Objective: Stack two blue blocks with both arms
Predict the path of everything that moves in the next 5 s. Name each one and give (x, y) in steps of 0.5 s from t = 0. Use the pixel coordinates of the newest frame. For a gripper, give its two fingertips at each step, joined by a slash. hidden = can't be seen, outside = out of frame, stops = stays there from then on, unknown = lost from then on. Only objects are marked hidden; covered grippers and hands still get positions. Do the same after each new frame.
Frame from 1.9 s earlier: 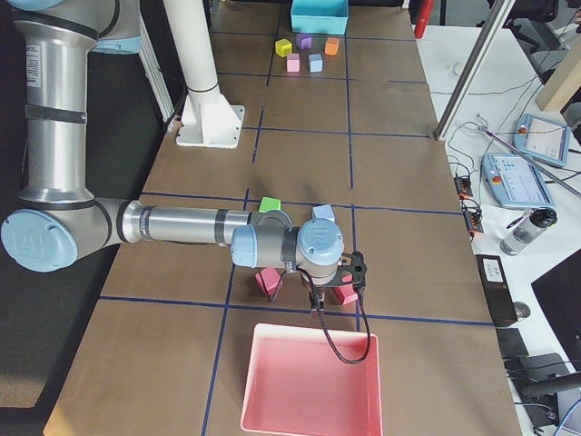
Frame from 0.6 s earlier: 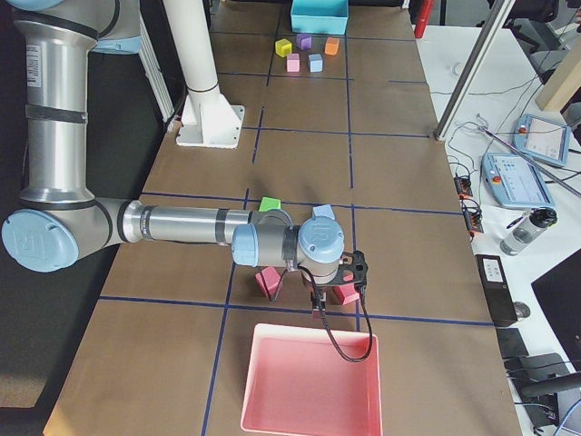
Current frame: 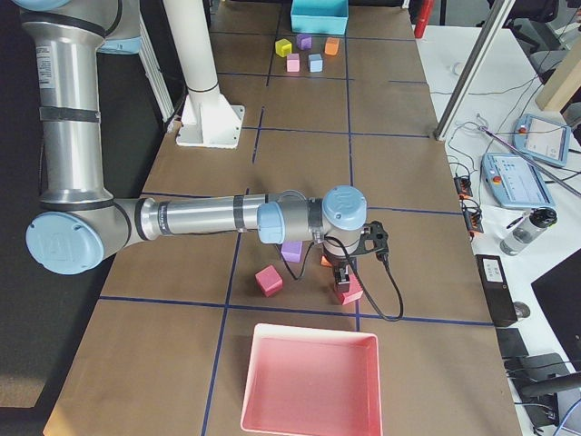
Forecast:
light blue block: hidden hidden (323, 217) (323, 217) (323, 217) (323, 217) (325, 214) (332, 196) (339, 179) (338, 148) (332, 114)
robot's right gripper: (333, 255)/(339, 287) (338, 241)/(344, 270) (340, 214)/(342, 241) (331, 204)/(333, 228) (327, 200)/(330, 222) (322, 201)/(326, 222) (320, 206)/(325, 226) (323, 210)/(326, 223) (337, 179)/(340, 190) (334, 131)/(335, 140) (332, 109)/(331, 117)

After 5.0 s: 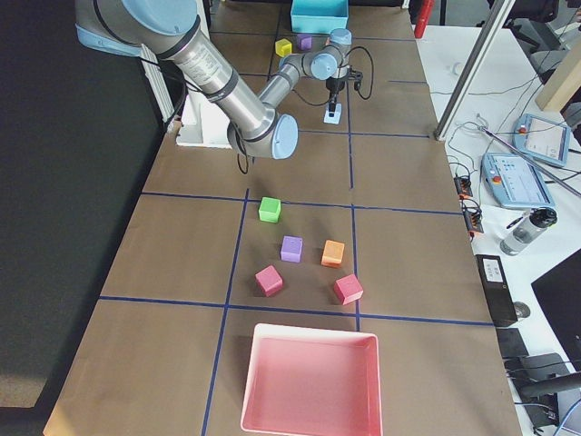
light blue block: (332, 114) (331, 118) (329, 122) (329, 125) (328, 127) (328, 127) (328, 127) (328, 127) hidden hidden hidden
robot's left gripper: outside outside outside outside outside outside outside outside/(324, 3) (321, 18)/(323, 26) (318, 44)/(321, 53) (316, 52)/(319, 62)
robot's right gripper: (332, 109)/(331, 117) (330, 111)/(329, 119) (329, 117)/(328, 125) (329, 121)/(327, 128) (329, 116)/(327, 128) (335, 102)/(332, 115) (338, 80)/(335, 94) (351, 98)/(353, 114) (365, 134)/(372, 153) (362, 167)/(371, 190) (360, 176)/(369, 201)

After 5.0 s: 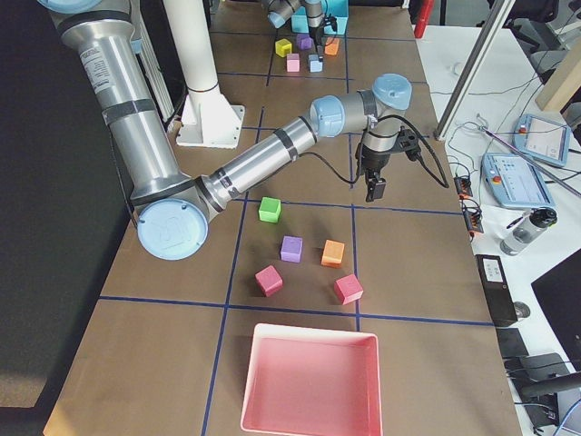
light blue block: (315, 63) (315, 63) (315, 61) (316, 59) (325, 63) (330, 73) (333, 88) (336, 102) (333, 110) (331, 114) (330, 114)
robot's left gripper: (317, 52)/(319, 62) (312, 58)/(314, 68) (311, 61)/(313, 67) (311, 55)/(312, 61) (319, 56)/(320, 63) (330, 72)/(331, 79) (336, 83)/(336, 91) (332, 99)/(331, 107) (329, 107)/(328, 115) (329, 112)/(328, 119) (329, 112)/(327, 119)
robot's right gripper: (360, 176)/(369, 200) (360, 177)/(369, 202) (360, 177)/(369, 201) (361, 180)/(369, 205) (347, 205)/(353, 232) (327, 233)/(330, 262) (314, 251)/(315, 281) (313, 261)/(314, 292) stops

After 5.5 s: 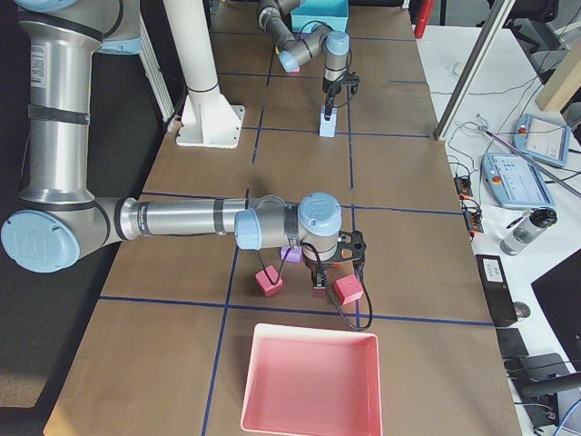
robot's left gripper: (327, 111)/(326, 121) (327, 107)/(325, 120) (325, 89)/(323, 101) (323, 56)/(320, 67) (335, 21)/(330, 31) outside/(326, 1) outside stops
robot's right gripper: (318, 259)/(319, 290) (318, 259)/(319, 290) (318, 259)/(319, 290) (312, 270)/(313, 302) (311, 277)/(313, 310) stops

